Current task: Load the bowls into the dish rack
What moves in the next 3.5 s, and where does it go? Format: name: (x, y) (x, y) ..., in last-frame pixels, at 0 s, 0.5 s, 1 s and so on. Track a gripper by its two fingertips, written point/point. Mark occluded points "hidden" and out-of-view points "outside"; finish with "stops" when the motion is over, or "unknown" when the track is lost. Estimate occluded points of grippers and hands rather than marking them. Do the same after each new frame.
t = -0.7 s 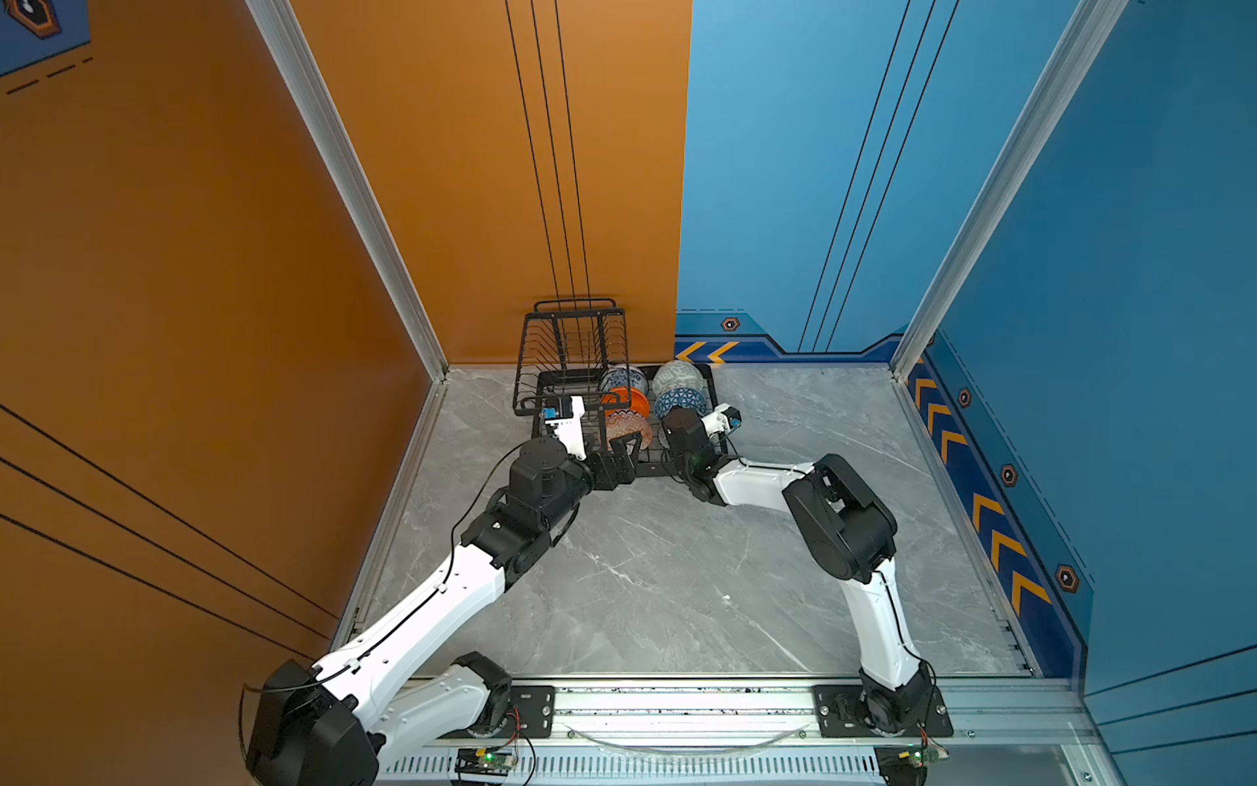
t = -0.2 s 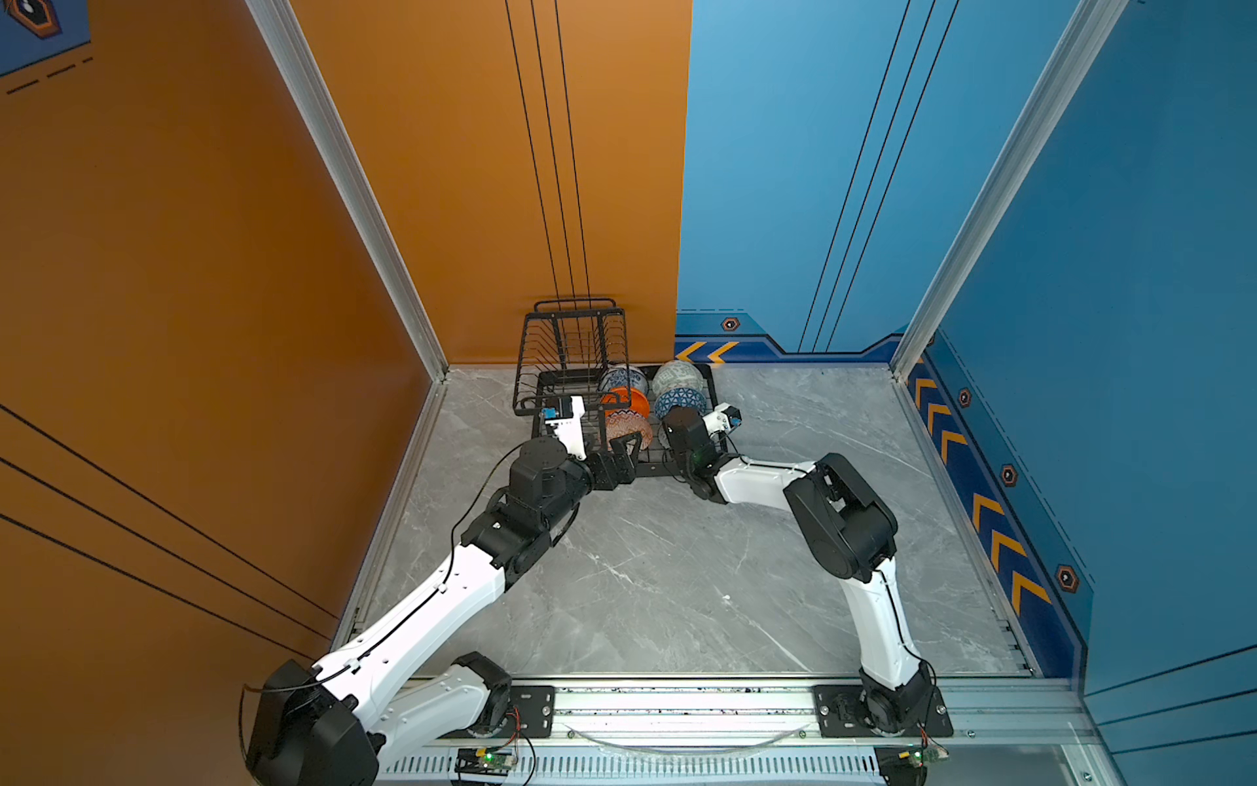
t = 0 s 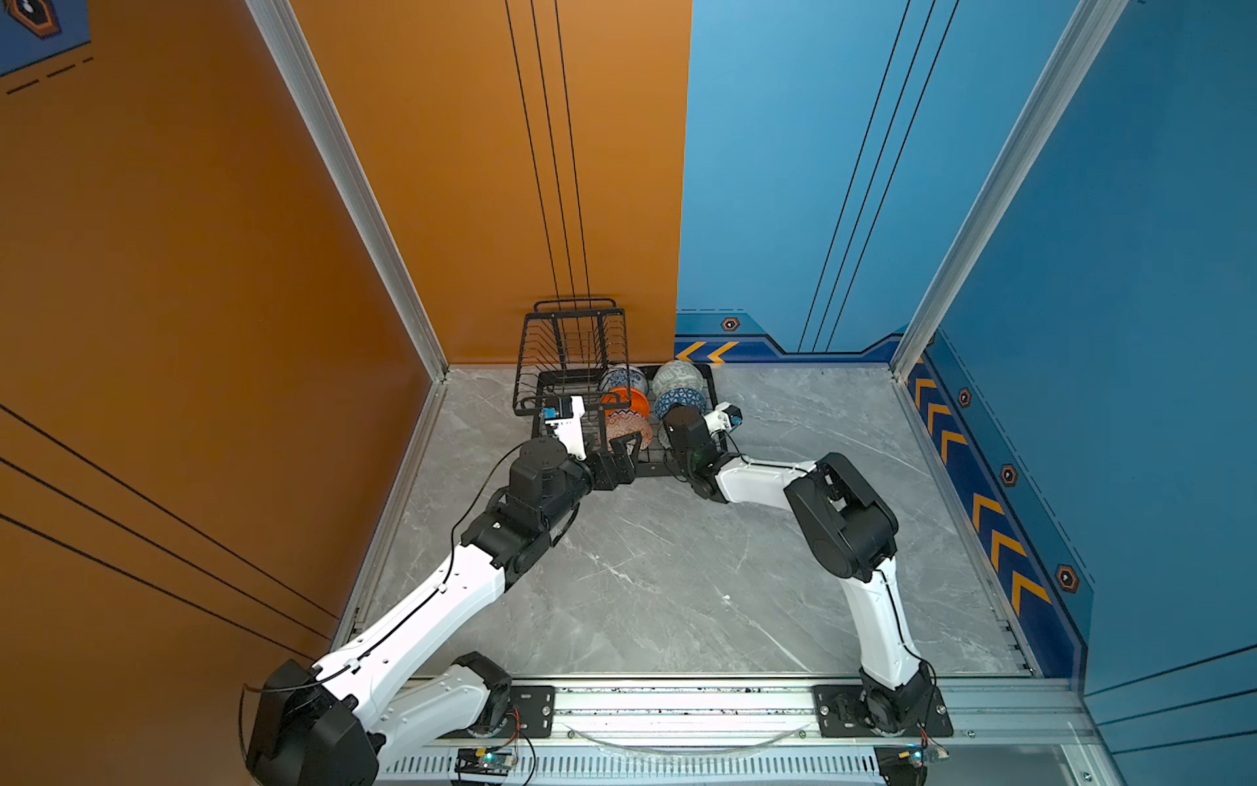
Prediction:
robot's left gripper: (595, 437)/(639, 436) (595, 438)/(640, 436) (596, 438)/(640, 436) (560, 430)/(611, 428) (471, 488)/(523, 470) (447, 515)/(496, 495) (478, 487)/(527, 479) (481, 477)/(530, 470)
robot's right gripper: (675, 404)/(680, 417) (676, 404)/(683, 424) (676, 388)/(690, 423) (722, 370)/(740, 405) (840, 408)/(876, 443) (841, 465)/(893, 486) (834, 476)/(886, 490) (828, 467)/(879, 479)

